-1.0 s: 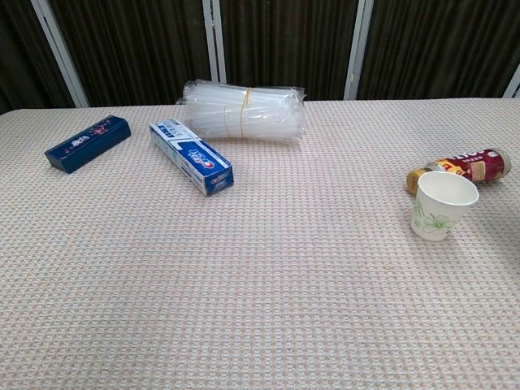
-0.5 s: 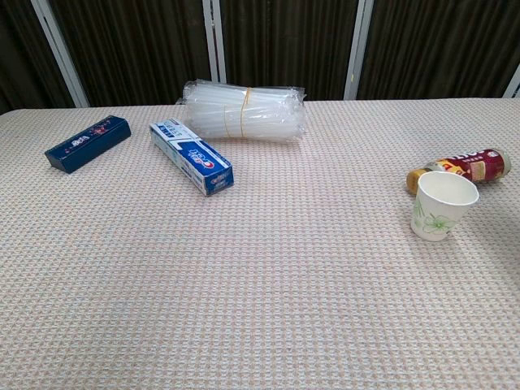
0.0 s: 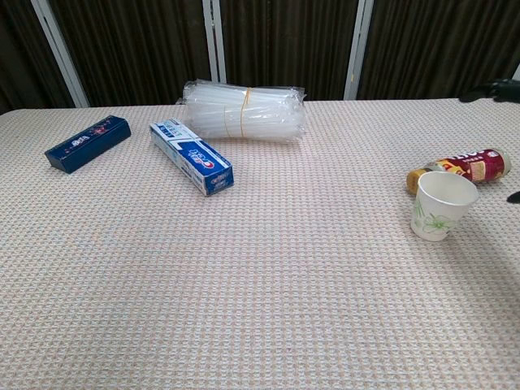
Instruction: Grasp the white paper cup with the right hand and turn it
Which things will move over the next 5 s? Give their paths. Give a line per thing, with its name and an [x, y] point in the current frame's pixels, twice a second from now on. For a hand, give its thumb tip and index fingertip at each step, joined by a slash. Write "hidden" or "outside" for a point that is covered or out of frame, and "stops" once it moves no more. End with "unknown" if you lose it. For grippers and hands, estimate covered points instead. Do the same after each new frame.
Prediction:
white paper cup with green flower print: [441, 206] [441, 206] [440, 205] [429, 205] [404, 206] [418, 212] [424, 207] [425, 209] [426, 214] [408, 207] [396, 205]
right robot hand: [508, 200]/[460, 99] [461, 222]/[423, 154] [447, 220]/[422, 171] [431, 215]/[417, 179] [410, 214]/[398, 179] [426, 225]/[413, 186] [440, 234]/[414, 175] [428, 232]/[409, 185] [419, 236]/[407, 198] [397, 221]/[396, 188] [381, 209]/[390, 179]

